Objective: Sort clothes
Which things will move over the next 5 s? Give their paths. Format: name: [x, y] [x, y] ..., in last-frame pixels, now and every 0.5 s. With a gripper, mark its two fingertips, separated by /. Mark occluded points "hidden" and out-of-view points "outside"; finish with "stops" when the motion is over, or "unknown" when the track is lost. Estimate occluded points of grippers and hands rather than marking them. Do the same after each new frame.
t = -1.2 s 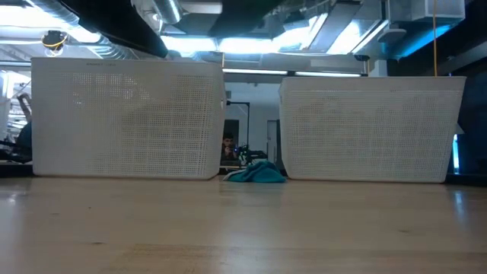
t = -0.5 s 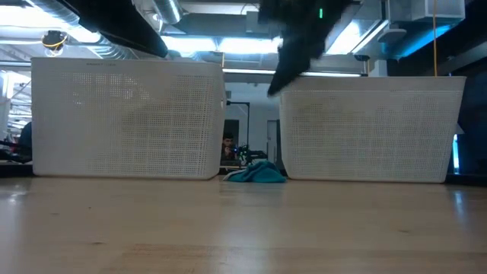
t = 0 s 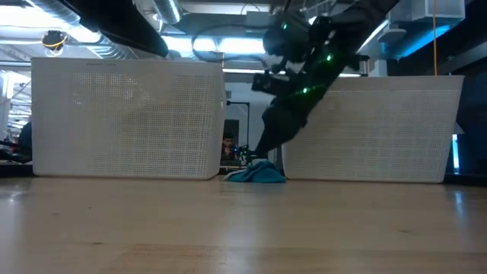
teal sock: [256, 172] [256, 174] [254, 159] [255, 119] [245, 51] [221, 15] [189, 35] hidden hidden hidden hidden
robot's left gripper: [168, 52]/[168, 49] [168, 52]/[168, 50] [168, 52]/[168, 50] [168, 52]/[168, 50] [168, 52]/[168, 49] [168, 51]/[169, 49] [168, 52]/[168, 50] [168, 52]/[168, 50] [168, 51]/[168, 50] [162, 51]/[159, 49] [143, 36]/[143, 35]
robot's right gripper: [251, 141]/[258, 134] [252, 166]/[259, 157] [259, 166]/[259, 165] [259, 115]/[259, 115] [258, 41]/[259, 42] [218, 6]/[219, 7] [191, 31]/[192, 31] [186, 45]/[196, 48] outside/[254, 1] [345, 10]/[340, 16] [398, 3]/[394, 7]

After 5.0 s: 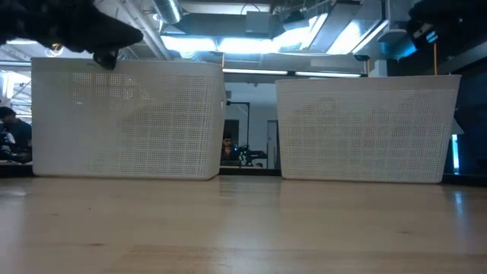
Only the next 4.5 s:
robot's left gripper: [143, 36]/[143, 35] [123, 36]/[123, 36] [115, 41]/[115, 41] [117, 45]/[117, 45] [111, 62]/[111, 62] [111, 50]/[111, 50] stops
robot's right gripper: [398, 3]/[394, 7] [408, 20]/[408, 20] [416, 25]/[416, 25] [409, 40]/[409, 40] stops

